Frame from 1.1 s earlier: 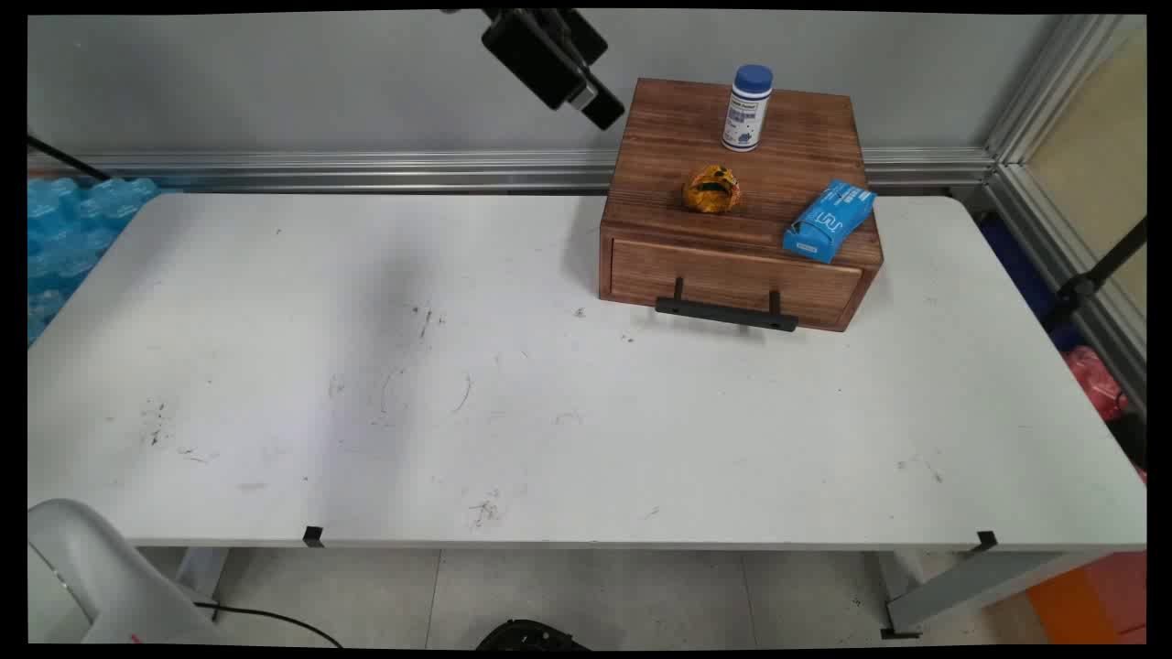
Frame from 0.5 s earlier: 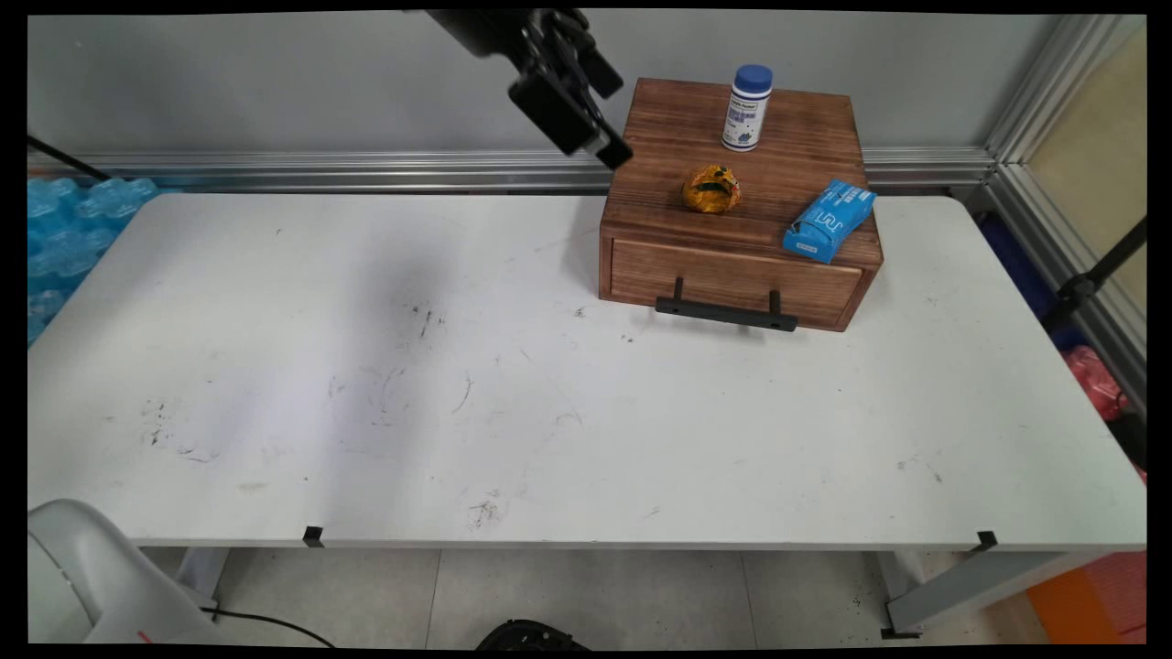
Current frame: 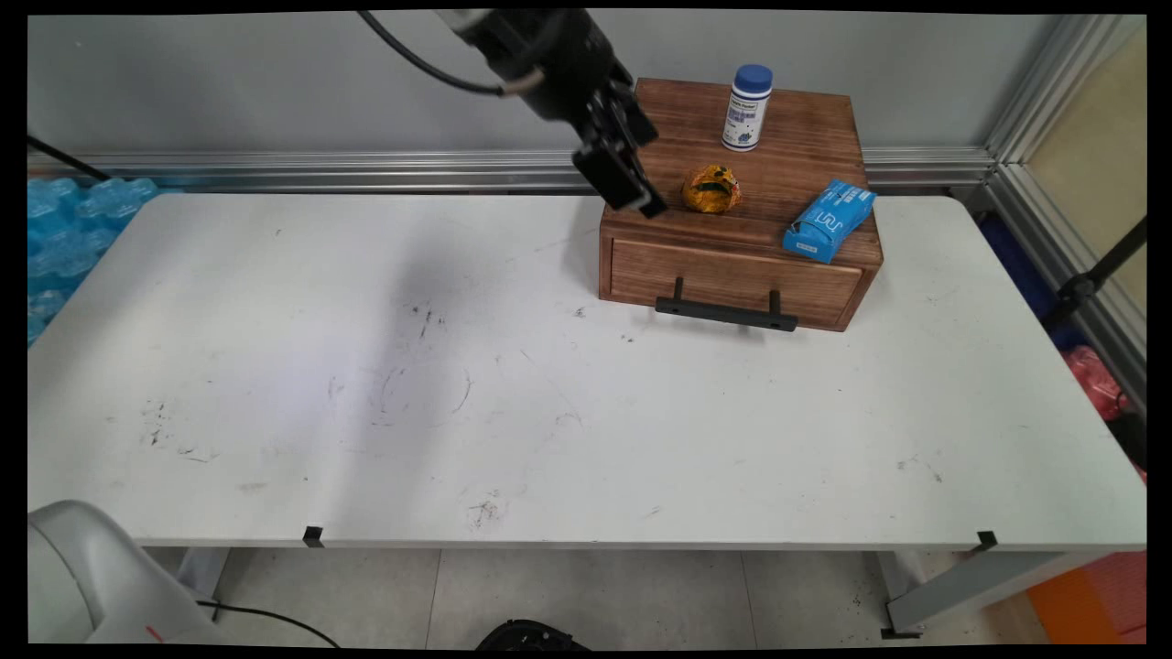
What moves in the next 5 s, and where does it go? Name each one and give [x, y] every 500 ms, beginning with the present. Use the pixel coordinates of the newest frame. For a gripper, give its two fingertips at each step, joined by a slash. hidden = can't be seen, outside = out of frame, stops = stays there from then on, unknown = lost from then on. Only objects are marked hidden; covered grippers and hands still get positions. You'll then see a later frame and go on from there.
wooden drawer with black handle: [736, 223] [736, 223] [736, 223] [736, 223] [736, 224] [736, 224] [736, 225] [736, 230] [735, 239] [734, 253] [733, 268]
robot gripper: [654, 209]/[648, 137] [673, 257]/[670, 188] [689, 302]/[689, 236] [698, 335]/[699, 273] [705, 357]/[707, 297] [706, 366]/[708, 304] [707, 374]/[710, 311] [704, 387]/[708, 322] [698, 404]/[703, 337] [690, 428]/[696, 358] [683, 455]/[691, 382]

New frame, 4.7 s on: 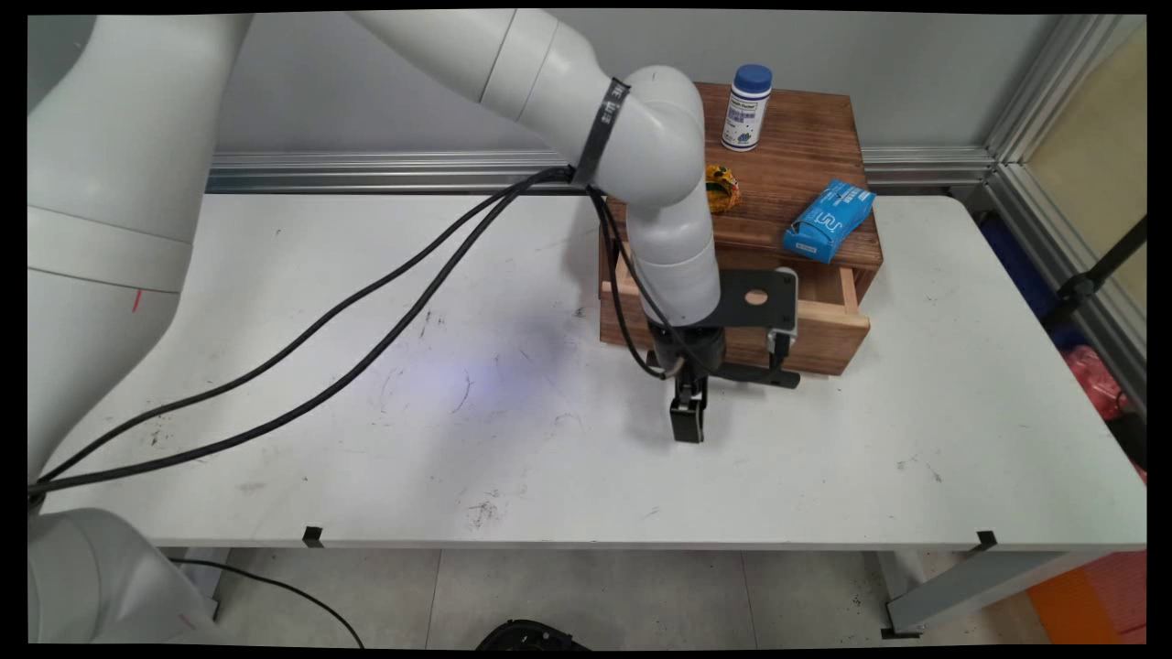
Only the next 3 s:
wooden drawer with black handle: [734, 258] [733, 273] [732, 290] [732, 308] [732, 325] [731, 342] [731, 357]
robot gripper: [687, 438]/[694, 366] [681, 464]/[690, 389] [675, 495]/[686, 416] [665, 525]/[677, 440] [656, 555]/[669, 465] [647, 584]/[662, 490] [641, 608]/[657, 513]

